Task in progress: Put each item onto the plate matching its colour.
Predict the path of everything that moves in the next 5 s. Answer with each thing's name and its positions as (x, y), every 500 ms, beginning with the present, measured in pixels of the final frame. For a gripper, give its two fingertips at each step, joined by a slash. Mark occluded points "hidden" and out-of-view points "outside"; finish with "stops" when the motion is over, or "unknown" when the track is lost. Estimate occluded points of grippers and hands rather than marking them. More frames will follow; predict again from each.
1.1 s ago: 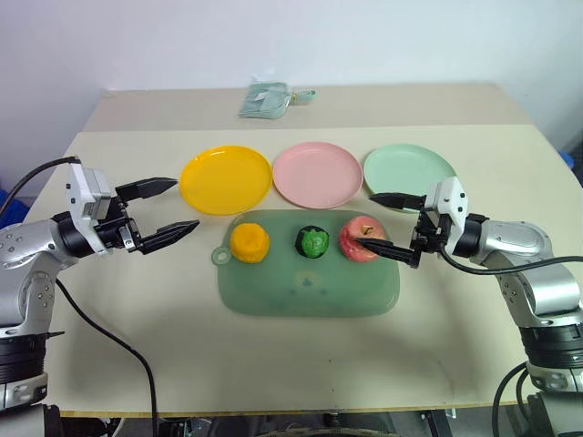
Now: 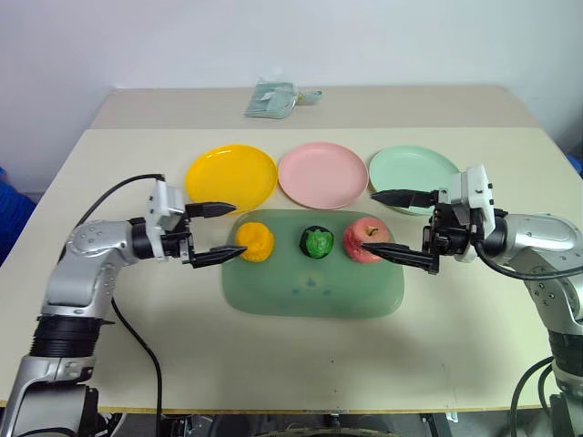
yellow pepper: (252, 242) (253, 240) (246, 216) (207, 156) (211, 158) (214, 160) stops
green and black mangosteen: (315, 242) (315, 242) (315, 242) (315, 242) (315, 242) (315, 242) (315, 243) (314, 245) (349, 205) (401, 158) (406, 169)
left gripper: (236, 208)/(248, 248) (254, 216)/(265, 253) (246, 203)/(261, 231) (200, 152)/(229, 161) (211, 182)/(231, 205) (221, 211)/(232, 248) (228, 223)/(236, 267) (231, 224)/(239, 268) (240, 210)/(253, 253) (253, 195)/(271, 236) (257, 199)/(274, 239)
right gripper: (370, 196)/(360, 245) (370, 200)/(359, 248) (371, 187)/(356, 233) (363, 151)/(336, 191) (341, 183)/(322, 217) (320, 215)/(307, 242) (310, 229)/(301, 253) (308, 233)/(301, 255) (344, 193)/(335, 214) (394, 145)/(381, 162) (388, 161)/(373, 177)

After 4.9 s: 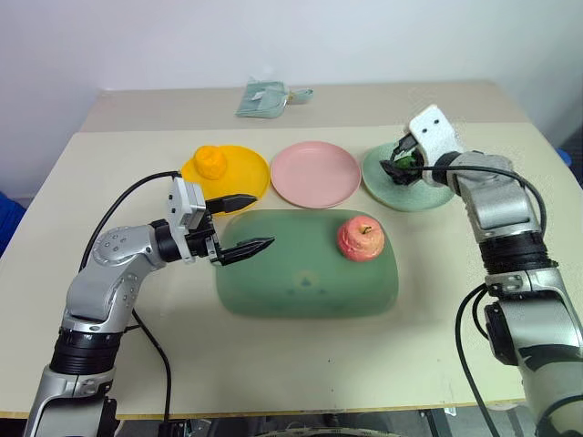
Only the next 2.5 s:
red apple: (365, 239) (365, 239) (357, 222) (323, 154) (312, 165) (307, 169)
left gripper: (258, 198)/(275, 239) (253, 201)/(270, 241) (251, 199)/(268, 239) (236, 188)/(258, 225) (221, 193)/(247, 227) (220, 198)/(244, 233)
right gripper: (395, 151)/(380, 163) (359, 199)/(344, 234) (360, 202)/(350, 237) (335, 136)/(315, 168) (340, 149)/(323, 187) (349, 168)/(335, 210)

